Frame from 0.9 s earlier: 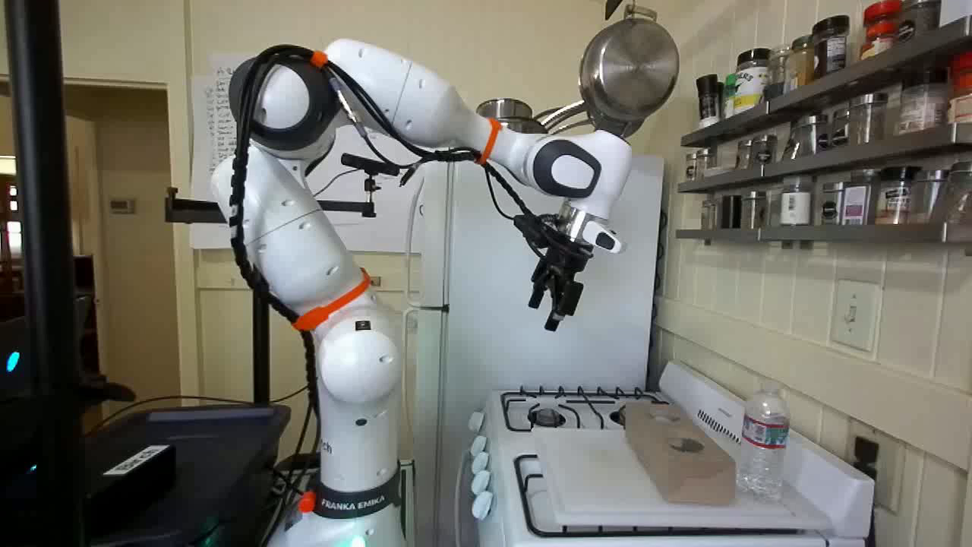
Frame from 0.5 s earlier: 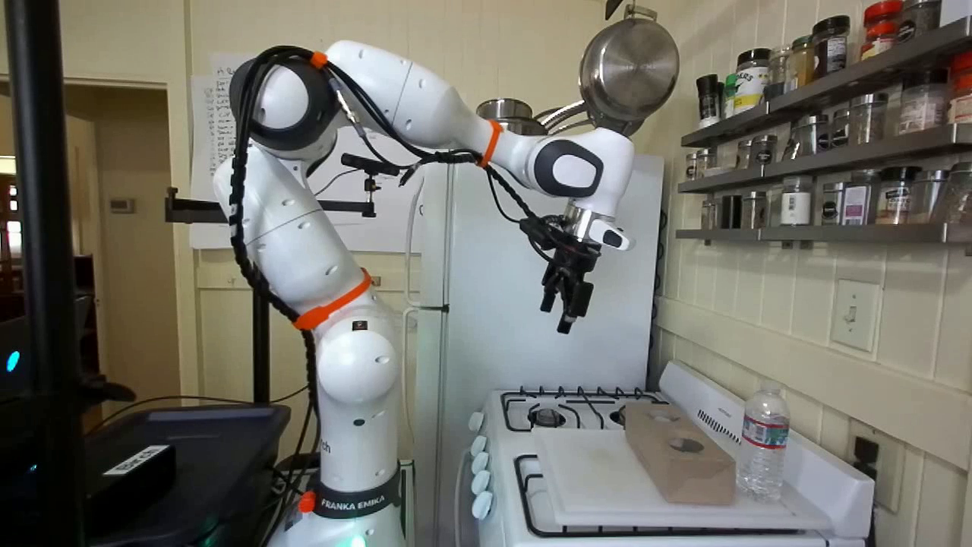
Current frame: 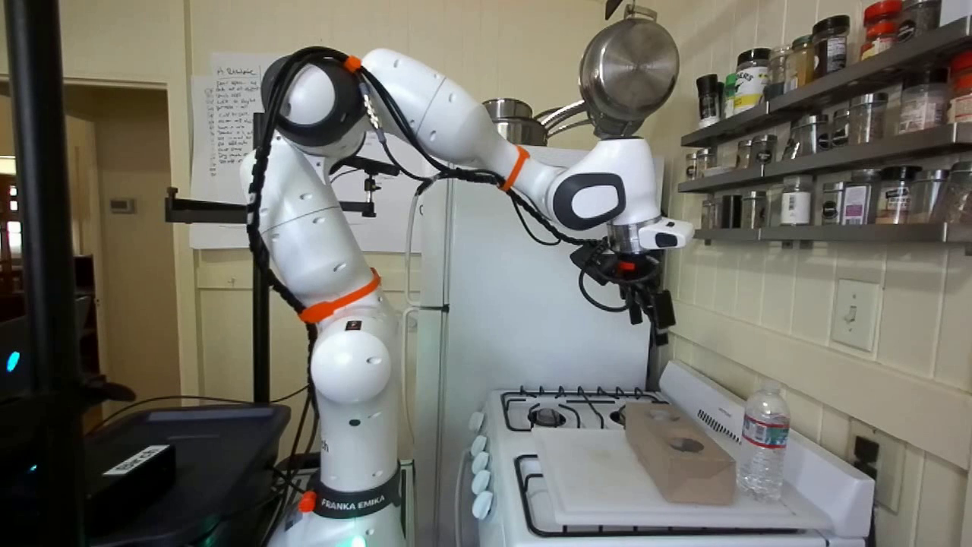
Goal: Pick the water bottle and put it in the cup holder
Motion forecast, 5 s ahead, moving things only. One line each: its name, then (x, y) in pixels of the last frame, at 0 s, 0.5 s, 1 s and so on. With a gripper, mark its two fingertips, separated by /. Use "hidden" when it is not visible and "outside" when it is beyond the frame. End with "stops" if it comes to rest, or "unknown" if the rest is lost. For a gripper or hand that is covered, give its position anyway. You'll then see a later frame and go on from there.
clear plastic water bottle: (764, 441) (764, 441) (764, 441) (764, 441) (764, 441) (765, 441) (766, 442) (767, 427) (767, 402) (767, 377) (750, 365)
gripper: (661, 345)/(638, 326) (676, 359)/(652, 339) (737, 382)/(707, 363) (766, 387)/(732, 372) (782, 390)/(747, 376) (781, 394)/(762, 386) (781, 390)/(768, 385) (782, 391)/(769, 386) (783, 374)/(771, 370) (779, 332)/(767, 329) (765, 308)/(754, 305)

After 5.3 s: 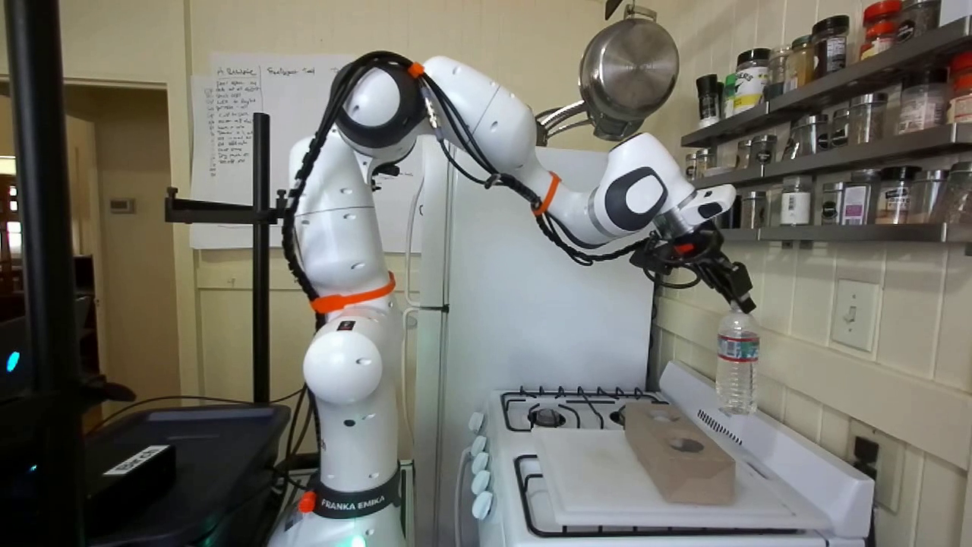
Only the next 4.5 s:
clear plastic water bottle: (737, 359) (714, 366) (694, 381) (690, 388) (687, 395) (685, 403) (682, 413) (680, 432) stops
gripper: (750, 310)/(740, 307) (731, 315)/(721, 312) (714, 333)/(704, 329) (707, 342)/(696, 337) (706, 346)/(694, 341) (703, 350)/(691, 345) (696, 364)/(684, 359) (701, 369)/(682, 360) (712, 361)/(678, 344) (712, 358)/(680, 340)

